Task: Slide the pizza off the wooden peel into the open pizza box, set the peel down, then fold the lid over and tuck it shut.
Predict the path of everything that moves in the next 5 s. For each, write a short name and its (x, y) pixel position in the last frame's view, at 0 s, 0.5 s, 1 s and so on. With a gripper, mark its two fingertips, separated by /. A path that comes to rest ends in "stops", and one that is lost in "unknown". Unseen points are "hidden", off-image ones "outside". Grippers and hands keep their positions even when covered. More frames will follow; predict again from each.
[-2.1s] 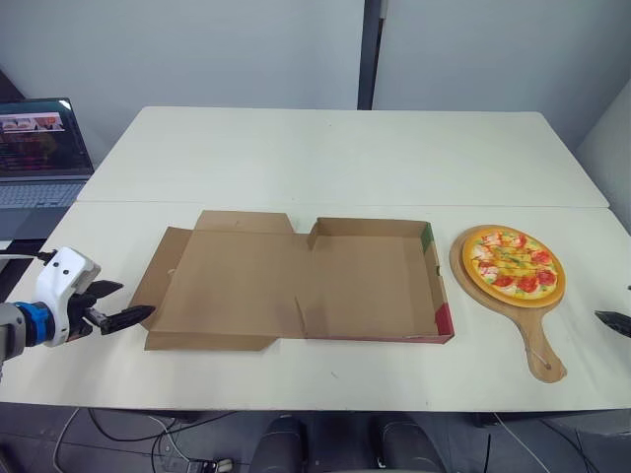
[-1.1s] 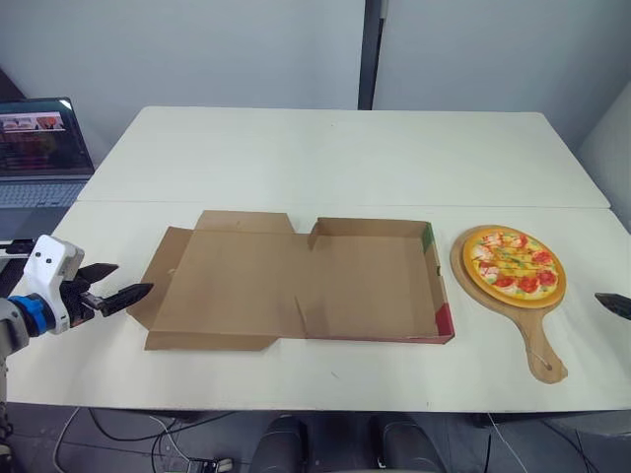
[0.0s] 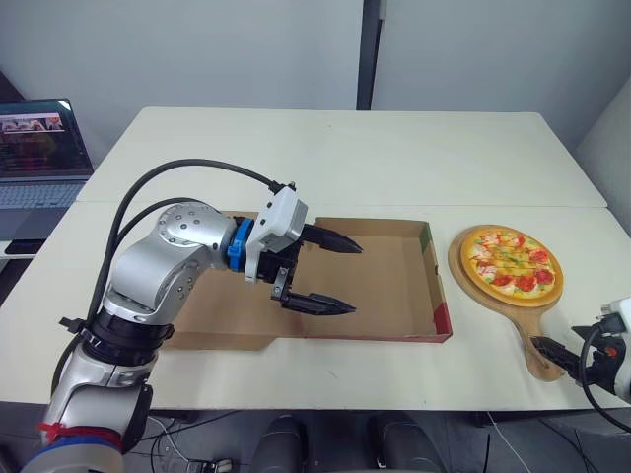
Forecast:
pizza: (512, 266) (511, 266) (506, 263) (508, 252) (518, 209) (442, 220) (404, 232) (394, 253) (366, 293) (370, 293) (365, 293)
wooden pizza peel: (508, 284) (507, 284) (504, 281) (507, 268) (519, 226) (451, 230) (417, 235) (424, 224) (463, 161) (531, 206) (532, 263)
left gripper: (363, 250)/(357, 309) (372, 251)/(365, 309) (373, 248)/(367, 306) (358, 232)/(357, 287) (326, 226)/(330, 277) (303, 232)/(311, 281) (293, 236)/(302, 286) (293, 236)/(300, 286) (297, 236)/(304, 287) (331, 219)/(340, 271) (357, 225)/(361, 282)
right gripper: (530, 338)/(571, 328) (515, 330)/(555, 320) (519, 326)/(543, 317) (530, 315)/(548, 307) (551, 274)/(569, 263) (498, 271)/(512, 253) (467, 267)/(477, 247) (474, 258)/(483, 237) (511, 200)/(523, 180) (560, 256)/(579, 247) (553, 311)/(571, 304)

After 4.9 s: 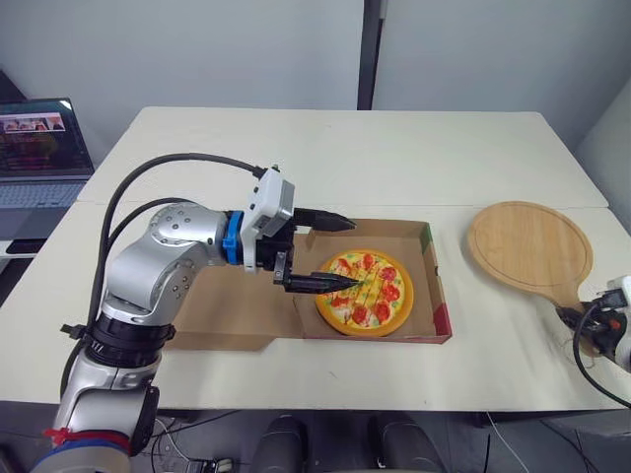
wooden pizza peel: (535, 260) (521, 275) (518, 275) (516, 275) (519, 276) (520, 278) (519, 277) stops
left gripper: (357, 226)/(361, 283) (360, 224)/(364, 280) (342, 220)/(350, 271) (280, 214)/(301, 254) (186, 240)/(219, 247) (182, 329)/(193, 306) (196, 365)/(198, 331) (195, 353)/(193, 319) (191, 350)/(190, 317) (185, 348)/(186, 319) (172, 350)/(171, 339)
right gripper: (556, 308)/(574, 302) (541, 319)/(562, 313) (538, 299)/(581, 285) (511, 248)/(549, 217) (426, 241)/(439, 189) (390, 264)/(390, 207) (390, 269)/(388, 213) (393, 270)/(390, 215) (393, 266)/(391, 212) (393, 262)/(391, 209) (392, 260)/(391, 206)

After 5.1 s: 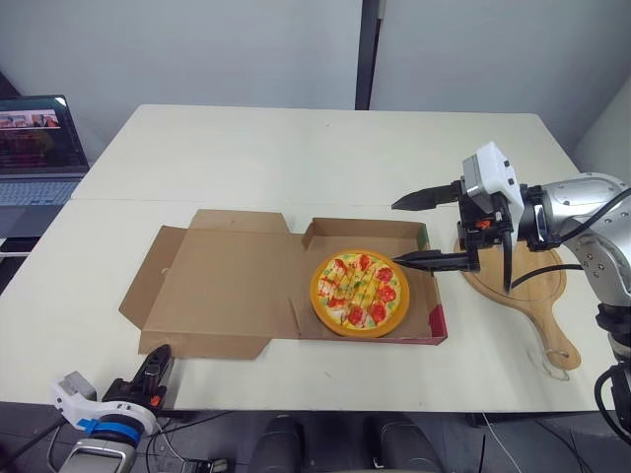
pizza: (360, 293) (361, 289) (359, 285) (360, 283) (359, 281) (340, 279) (321, 276) (310, 275) (311, 274) (317, 270) (339, 259)
cardboard pizza box: (287, 283) (280, 260) (281, 253) (284, 246) (286, 238) (297, 232) (309, 225) (316, 220) (317, 219) (327, 215) (362, 204)
left gripper: (170, 351)/(168, 344) (164, 295)/(164, 288) (164, 279)/(165, 271) (171, 267)/(172, 261) (173, 252)/(174, 247) (196, 219)/(197, 214) (220, 185)/(221, 181) (235, 164)/(235, 160) (235, 163)/(235, 159) (250, 157)/(250, 153) (302, 140)/(302, 136)
right gripper: (392, 259)/(391, 206) (401, 248)/(409, 198) (402, 246)/(411, 196) (426, 210)/(437, 186) (435, 236)/(441, 214) (429, 223)/(437, 202) (423, 209)/(434, 190) (412, 192)/(423, 177) (394, 170)/(400, 161) (389, 150)/(391, 147) (432, 148)/(434, 145)

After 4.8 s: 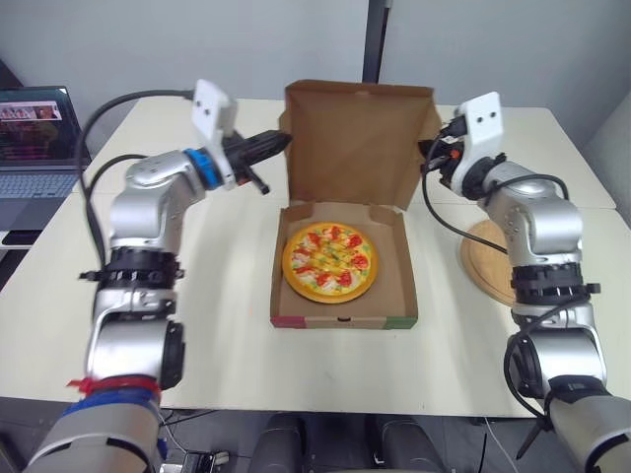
pizza: (330, 262) (353, 255) (353, 255) (352, 256) (351, 257) (350, 258) stops
cardboard pizza box: (352, 205) (378, 203) (375, 222) (372, 235) (370, 247) (368, 260) (370, 264) (371, 268) stops
left gripper: (292, 140)/(292, 136) (317, 140)/(317, 136) (314, 169)/(314, 165) (309, 188)/(309, 183) (303, 207)/(303, 202) (298, 226)/(297, 221) (300, 230)/(299, 225) (279, 225)/(284, 230) (262, 216)/(275, 234) (301, 226)/(308, 237) (339, 235)/(341, 240)
right gripper: (419, 146)/(421, 143) (451, 152)/(454, 148) (446, 182)/(449, 178) (439, 212)/(451, 206) (432, 242)/(453, 234) (425, 272)/(456, 261) (435, 232)/(448, 226) (438, 218)/(440, 215) (433, 242)/(435, 237) (435, 262)/(436, 257) (436, 282)/(438, 277)

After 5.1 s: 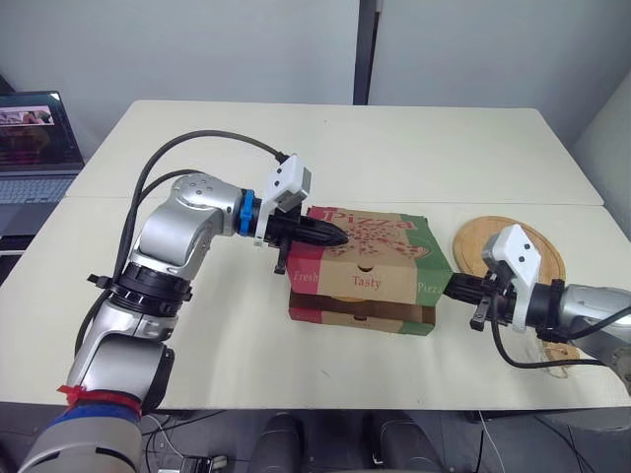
left gripper: (347, 236)/(348, 240) (344, 251)/(345, 255) (342, 256)/(343, 260) (343, 259)/(344, 263) (345, 269)/(346, 273) (347, 277)/(348, 280) (346, 275)/(347, 279) (344, 276)/(345, 280) (345, 275)/(346, 279) stops
right gripper: (437, 286)/(439, 281) (454, 304)/(457, 296) (444, 319)/(455, 292) (409, 323)/(428, 270) (423, 319)/(442, 269) (433, 313)/(450, 271) (432, 299)/(436, 287) (434, 301)/(436, 292) (426, 302)/(432, 282) (406, 307)/(416, 275) (401, 299)/(414, 266)

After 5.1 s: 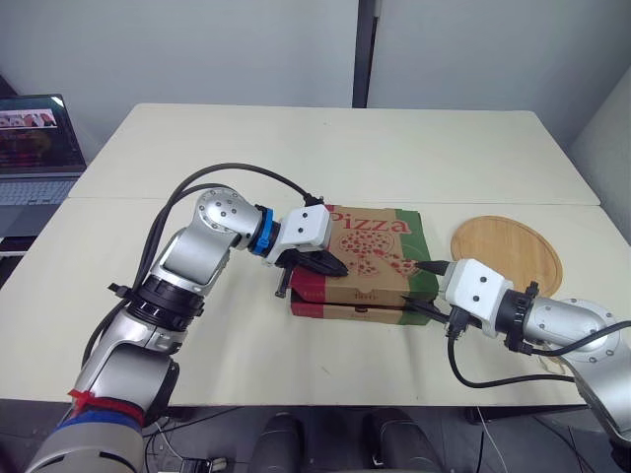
pizza: (353, 258) (353, 258) (352, 258) (353, 258) (358, 259) (365, 259) stops
cardboard pizza box: (361, 264) (360, 264) (359, 264) (360, 264) (365, 265) (372, 265) (380, 264) stops
left gripper: (347, 270)/(348, 274) (343, 281)/(343, 285) (312, 257)/(312, 261) (294, 261)/(294, 265) (301, 275)/(301, 279) (311, 272)/(311, 276) (315, 267)/(315, 271) (314, 274)/(315, 278) (317, 274)/(317, 278) (308, 257)/(308, 261) (331, 271)/(331, 275)
right gripper: (401, 297)/(414, 264) (404, 304)/(417, 272) (393, 286)/(400, 272) (390, 284)/(391, 281) (389, 283)/(390, 280) (389, 281)/(390, 278) (389, 276)/(390, 274) (389, 276)/(390, 273) (390, 279)/(391, 276) (389, 287)/(390, 284) (392, 290)/(393, 287)

